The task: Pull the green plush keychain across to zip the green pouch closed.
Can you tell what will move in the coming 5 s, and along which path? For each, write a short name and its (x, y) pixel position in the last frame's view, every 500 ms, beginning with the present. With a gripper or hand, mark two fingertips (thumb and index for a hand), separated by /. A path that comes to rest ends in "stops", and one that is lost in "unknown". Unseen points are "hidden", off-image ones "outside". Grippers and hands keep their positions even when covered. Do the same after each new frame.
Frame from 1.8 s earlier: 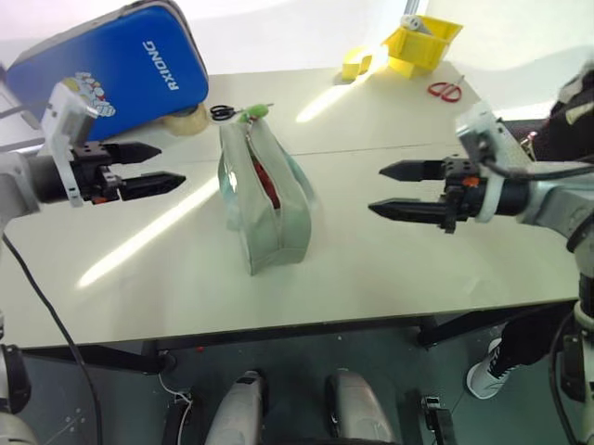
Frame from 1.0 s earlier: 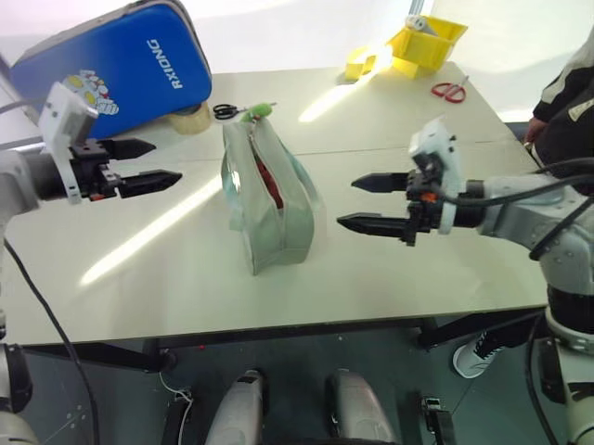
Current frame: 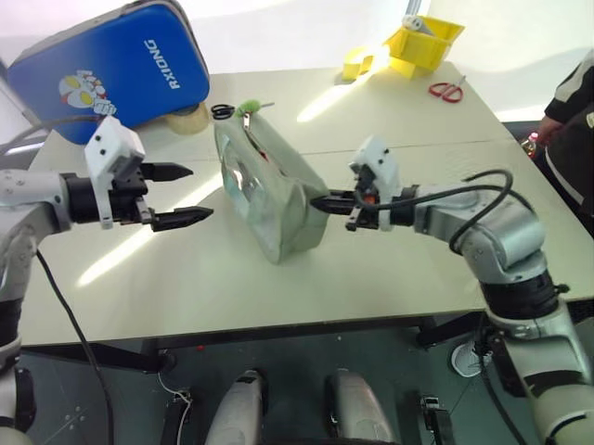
green pouch: (270, 188) (278, 184) (279, 183) (282, 183) (282, 183) (277, 182) (270, 176) (271, 173) (263, 174) (269, 182) (269, 181)
green plush keychain: (248, 109) (230, 118) (229, 118) (232, 117) (232, 117) (225, 118) (200, 135) (198, 140) (180, 146) (190, 152) (190, 152)
left gripper: (194, 172)/(214, 211) (182, 168)/(204, 204) (178, 172)/(201, 208) (175, 155)/(200, 191) (182, 148)/(206, 187) (173, 151)/(197, 189) (144, 162)/(171, 196) (143, 160)/(171, 195) (146, 159)/(175, 194) (150, 160)/(178, 195) (153, 155)/(180, 188)
right gripper: (313, 198)/(309, 202) (335, 184)/(332, 188) (355, 148)/(353, 180) (321, 138)/(311, 180) (287, 149)/(271, 187) (280, 158)/(272, 177) (284, 161)/(281, 171) (288, 158)/(286, 167) (283, 159)/(281, 169) (283, 146)/(293, 195) (311, 149)/(312, 187)
human hand: (547, 137)/(538, 145) (539, 133)/(529, 139) outside (540, 135)/(531, 141) (538, 134)/(528, 140) (534, 132)/(524, 137) stops

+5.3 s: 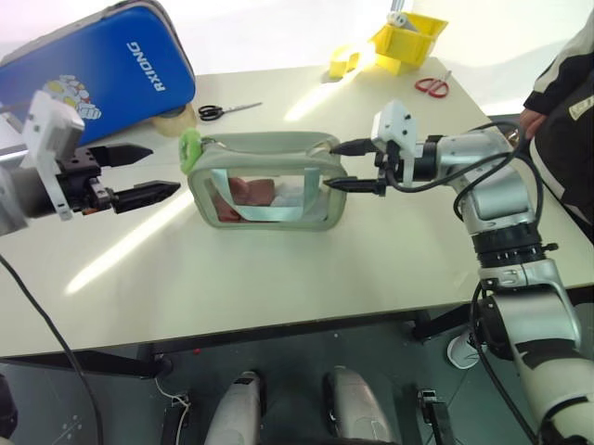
green plush keychain: (190, 152) (190, 152) (188, 152) (189, 145) (193, 139) (194, 144) (198, 143) (211, 137) (224, 132) (239, 135) (239, 135)
left gripper: (154, 151)/(181, 184) (138, 150)/(168, 180) (171, 153)/(177, 154) (189, 155)/(195, 157) (182, 150)/(188, 152) (173, 133)/(179, 134) (194, 134)/(199, 136) (205, 129)/(211, 131) (217, 124)/(223, 126) (230, 116)/(235, 119) (212, 106)/(217, 119)
right gripper: (329, 151)/(323, 183) (331, 159)/(325, 169) stops

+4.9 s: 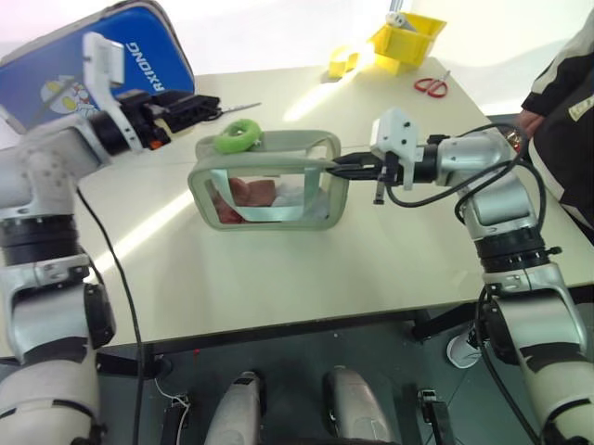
left gripper: (220, 99)/(222, 110) (166, 145)/(193, 169) (194, 168)/(212, 190) (200, 177)/(205, 181) stops
right gripper: (331, 160)/(325, 171) (331, 162)/(325, 172) (329, 163)/(323, 172) (329, 161)/(322, 175) (294, 122)/(282, 157) (256, 85)/(239, 135) (219, 113)/(206, 158) (217, 135)/(212, 151) (227, 122)/(224, 126) (231, 115)/(227, 117) (237, 127)/(235, 131)

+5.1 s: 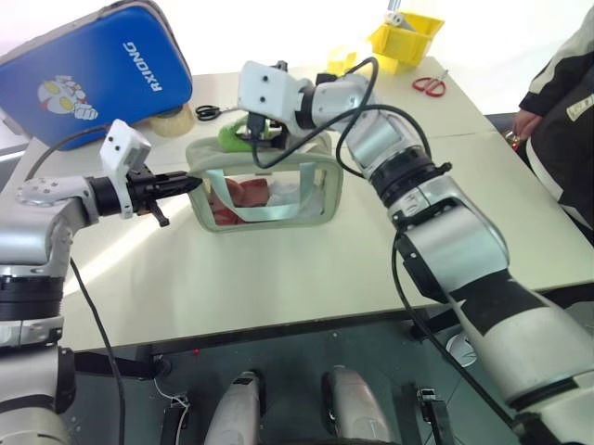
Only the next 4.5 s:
green plush keychain: (240, 135) (252, 127) (280, 118) (352, 123) (372, 153) (357, 169) (343, 184) stops
left gripper: (199, 176)/(203, 181) (199, 176)/(203, 180) (199, 175)/(203, 179) (200, 172)/(205, 177) (201, 172)/(206, 177) (199, 172)/(203, 177) (196, 172)/(201, 177) (197, 172)/(201, 177) (196, 175)/(200, 180) (141, 144)/(170, 173)
right gripper: (238, 129)/(236, 133) (252, 118)/(250, 123) (282, 107)/(280, 112) (354, 116)/(352, 121) (377, 143)/(375, 152) (368, 133)/(360, 158) (358, 123)/(345, 165) (332, 132)/(321, 177) (329, 139)/(318, 181) (349, 140)/(335, 183)

